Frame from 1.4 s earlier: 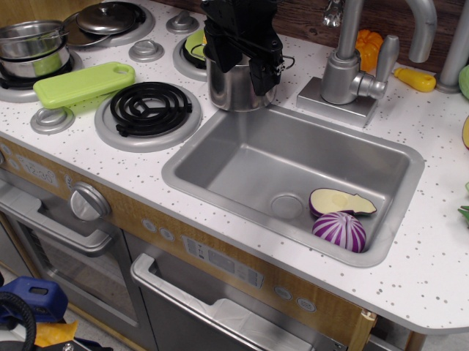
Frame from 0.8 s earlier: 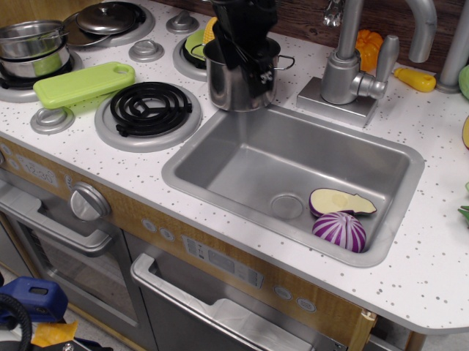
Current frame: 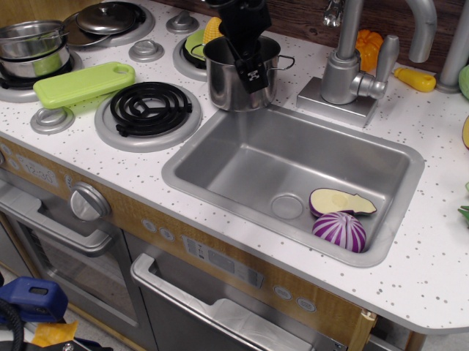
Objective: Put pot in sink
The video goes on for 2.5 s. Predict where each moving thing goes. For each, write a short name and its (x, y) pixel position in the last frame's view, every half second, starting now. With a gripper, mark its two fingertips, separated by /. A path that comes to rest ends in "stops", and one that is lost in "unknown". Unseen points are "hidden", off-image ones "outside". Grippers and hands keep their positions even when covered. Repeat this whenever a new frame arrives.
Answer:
tall steel pot with two handles: (241, 73) (238, 77) (234, 81) (236, 104) (245, 133) (261, 152)
black robot gripper: (241, 67)/(254, 91) (242, 79)/(252, 96) (243, 91)/(250, 100) (255, 120)/(266, 125) (274, 152)/(291, 155) (293, 172)/(314, 176)

